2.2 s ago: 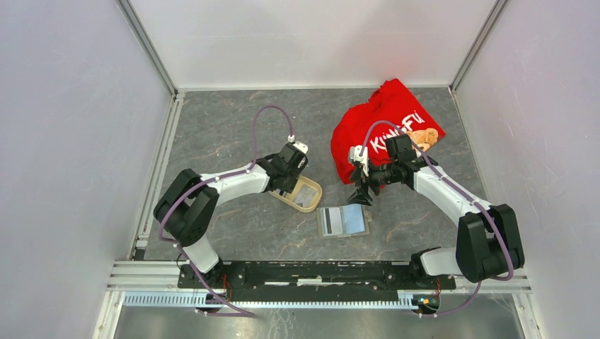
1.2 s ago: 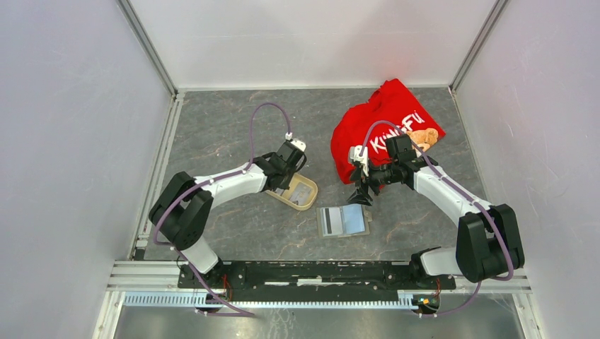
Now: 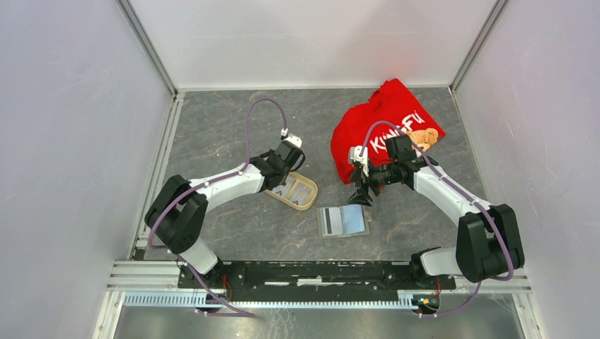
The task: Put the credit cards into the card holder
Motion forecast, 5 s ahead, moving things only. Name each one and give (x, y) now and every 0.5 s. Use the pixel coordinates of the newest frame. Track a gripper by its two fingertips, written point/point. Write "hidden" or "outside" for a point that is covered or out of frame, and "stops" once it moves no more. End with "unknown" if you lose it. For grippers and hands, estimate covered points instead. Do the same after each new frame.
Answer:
silver credit card: (282, 186) (287, 179) (303, 177) (325, 182) (334, 197) (339, 215) (344, 232) (335, 222) (328, 212) (323, 203) (323, 201)
robot's left gripper: (274, 173)/(274, 173) (278, 164)/(278, 164) (310, 179)/(310, 179) (322, 177)/(322, 177) (327, 181)/(330, 181) (311, 183)/(318, 197) (315, 213)/(319, 241) (321, 211)/(329, 236) (322, 207)/(327, 217) (329, 212)/(329, 212) (318, 207)/(318, 207)
robot's right gripper: (348, 201)/(349, 181) (347, 202)/(348, 181) (340, 203)/(339, 187) (337, 191)/(338, 185) (337, 185)/(337, 185) (333, 204)/(333, 204) (344, 234)/(344, 234) (339, 216)/(339, 216) (335, 209)/(335, 209) (334, 207)/(334, 207) (351, 196)/(352, 187)

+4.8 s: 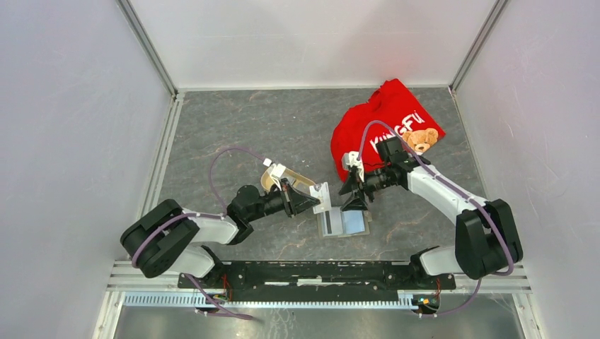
tan oval tray: (289, 184) (288, 184) (287, 184) (287, 184) (287, 184) (287, 184) (287, 184) (287, 184) (285, 190) (284, 196) (284, 196)
silver credit card: (321, 198) (328, 208) (336, 219) stops
robot's left gripper: (320, 201)/(320, 201) (329, 214)/(329, 214) (337, 224)/(337, 224) (340, 223)/(340, 223) (337, 221)/(337, 221) (336, 222)/(336, 222) (339, 222)/(339, 222) stops
robot's right gripper: (341, 208)/(339, 193) (354, 208)/(354, 208) (361, 215)/(361, 215) stops

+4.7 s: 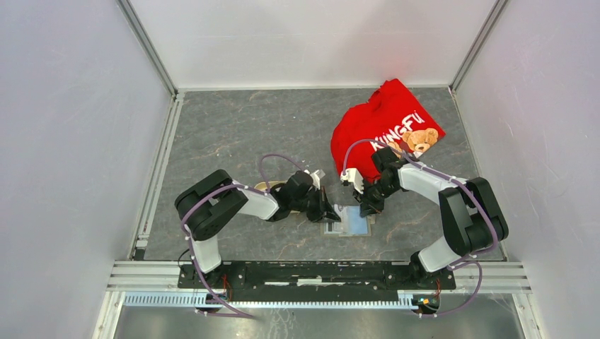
light blue card holder: (346, 221) (347, 221) (348, 221) (341, 221) (334, 222) stops
silver credit card: (338, 219) (340, 219) (342, 220) (335, 221) (327, 221) stops
robot's right gripper: (361, 215)/(361, 215) (360, 215)/(360, 215) (357, 214)/(358, 209) (357, 214)/(357, 210) (356, 214)/(357, 210) (347, 215)/(348, 213) (344, 210)/(344, 208) (336, 198)/(338, 195) (329, 201)/(333, 195) (328, 204)/(332, 199) (332, 209)/(333, 203)

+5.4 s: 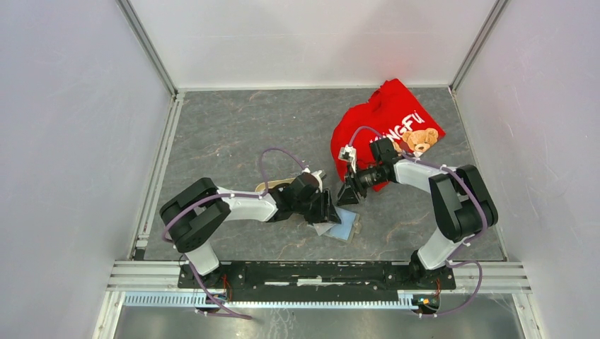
silver credit card: (324, 222) (324, 221) (322, 210) (324, 208) (328, 208) (329, 209) (327, 215) stops
robot's left gripper: (331, 222)/(340, 221) (331, 217)/(331, 217) (329, 200)/(329, 200) (331, 198)/(331, 198) (334, 201)/(335, 202) (308, 188)/(318, 204) (317, 213)/(320, 221) (322, 217)/(322, 217) (311, 232)/(311, 232) (320, 221)/(320, 221) (325, 225)/(325, 225)
robot's right gripper: (336, 204)/(338, 196) (338, 203)/(339, 195) (340, 205)/(338, 192) (339, 209)/(336, 193) (338, 204)/(338, 204) (340, 207)/(340, 207) (339, 211)/(339, 211) (340, 214)/(338, 209) (353, 206)/(353, 203) (348, 222)/(348, 222) (350, 221)/(350, 221)

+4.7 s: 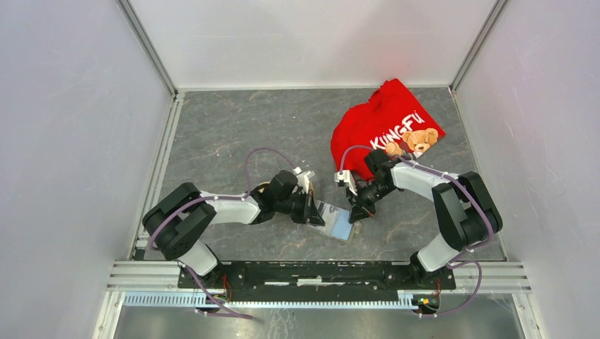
silver credit card: (324, 218) (324, 218) (324, 218) (327, 219) (328, 220) (330, 221) (334, 222) (338, 223) (342, 224) (344, 225) (346, 226)
robot's left gripper: (324, 224)/(324, 224) (324, 224)/(324, 224) (322, 222)/(322, 222) (324, 223)/(324, 223) (327, 225)/(327, 225) (327, 227)/(327, 227) (333, 226)/(333, 226) (336, 228)/(336, 228) (342, 231)/(342, 231) (343, 232)/(343, 232) (345, 233)/(347, 233)
robot's right gripper: (349, 221)/(349, 221) (350, 220)/(350, 220) (350, 221)/(350, 221) (350, 221)/(350, 221) (350, 221)/(350, 221) (350, 221)/(350, 221) (350, 221)/(350, 220) (353, 220)/(352, 216) (363, 233)/(362, 231) stops

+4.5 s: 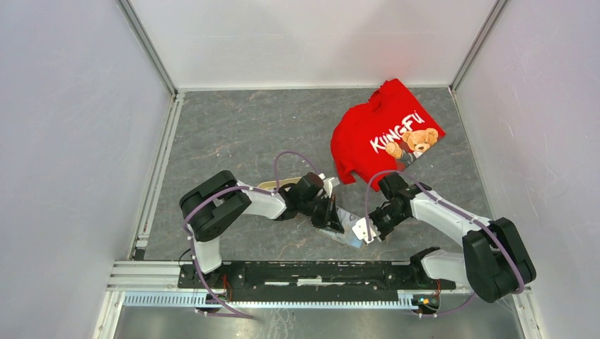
robot's left gripper: (343, 232)/(343, 232) (345, 233)/(347, 233) (341, 231)/(347, 231) (346, 234)/(352, 234) (347, 233)/(352, 233) (345, 228)/(352, 229) (338, 214)/(345, 217) (320, 192)/(336, 204) (341, 226)/(353, 237) (338, 221)/(353, 232) (331, 216)/(350, 226)
robot's right gripper: (364, 233)/(364, 233) (364, 233)/(364, 233) (364, 233)/(364, 233) (364, 233)/(364, 233) (366, 231)/(364, 229) (368, 228)/(366, 223) (367, 223)/(365, 218) (370, 220)/(370, 212) (369, 223)/(369, 218) (359, 215)/(359, 215) (349, 216)/(349, 216)

